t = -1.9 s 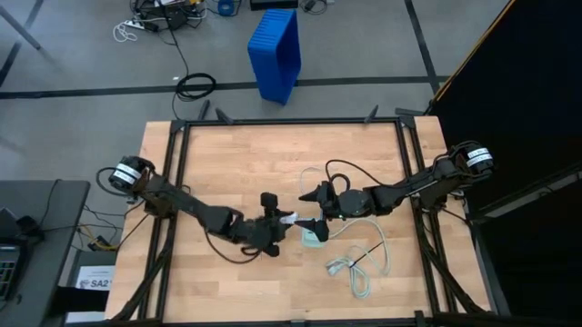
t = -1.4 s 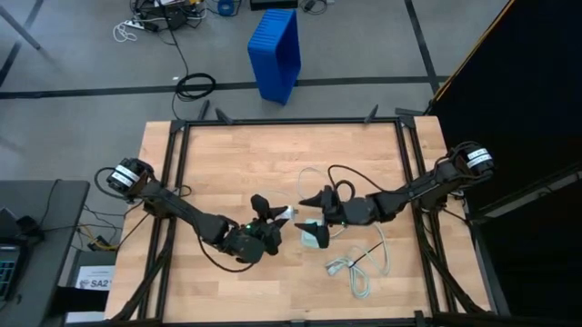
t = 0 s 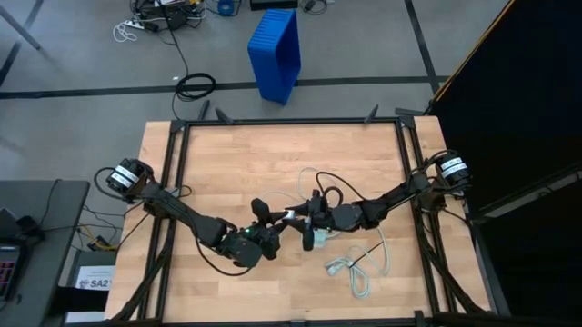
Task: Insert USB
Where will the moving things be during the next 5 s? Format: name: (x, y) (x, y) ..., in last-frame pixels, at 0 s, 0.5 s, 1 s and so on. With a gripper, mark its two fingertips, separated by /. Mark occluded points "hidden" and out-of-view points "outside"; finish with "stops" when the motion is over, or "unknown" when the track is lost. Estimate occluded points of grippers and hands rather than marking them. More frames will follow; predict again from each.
white USB charger adapter: (289, 215) (288, 214) (288, 215) (288, 215) (295, 212) (306, 203) (336, 193) (349, 188) (343, 188) stops
robot's left gripper: (287, 214)/(288, 221) (283, 219)/(284, 228) (280, 211)/(281, 220) (283, 213)/(283, 216) (281, 212)/(281, 212) (274, 214)/(274, 214) (258, 204)/(258, 204) (257, 211)/(257, 211) (258, 211)/(258, 214) (265, 209)/(265, 216) (268, 209)/(269, 216)
robot's right gripper: (283, 218)/(285, 211) (283, 218)/(285, 212) (283, 219)/(285, 212) (283, 219)/(285, 212) (286, 216)/(288, 210) (300, 206)/(303, 200) (333, 191)/(338, 185) (344, 188)/(348, 183) (336, 189)/(340, 185) (335, 191)/(339, 186) (338, 193)/(342, 189)

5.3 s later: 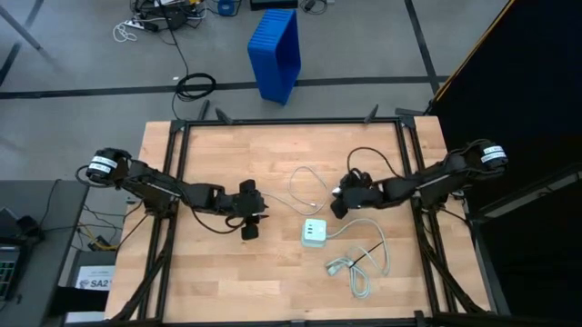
white USB charger adapter: (338, 193) hidden hidden hidden hidden hidden (357, 196) stops
robot's left gripper: (268, 209)/(269, 216) (268, 210)/(269, 217) (269, 211)/(269, 218) (269, 212)/(269, 219) (269, 212)/(269, 219) (267, 214)/(267, 221) (271, 215)/(271, 222) (281, 211)/(280, 219) (282, 204)/(282, 212) (249, 188)/(250, 191) (231, 189)/(231, 189)
robot's right gripper: (333, 193)/(337, 189) (346, 194)/(350, 190) (352, 198)/(357, 194) (348, 198)/(355, 190) (342, 196)/(352, 184) (328, 181)/(334, 169) (354, 207)/(355, 199) (365, 188)/(365, 188) (357, 174)/(357, 174) (369, 170)/(369, 170) (373, 172)/(373, 172)

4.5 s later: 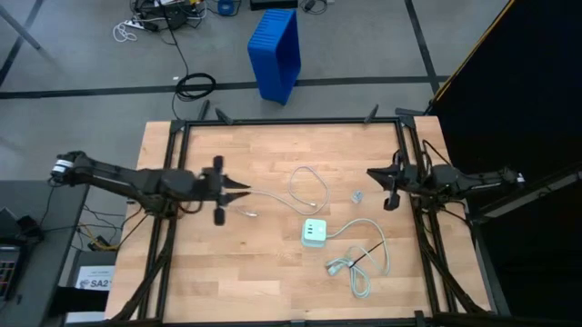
robot's left gripper: (249, 188)/(250, 191) (231, 189)/(231, 189) (234, 196)/(234, 196) stops
robot's right gripper: (369, 170)/(369, 170) (373, 172)/(373, 172) (364, 183)/(364, 183) (361, 179)/(361, 179) stops

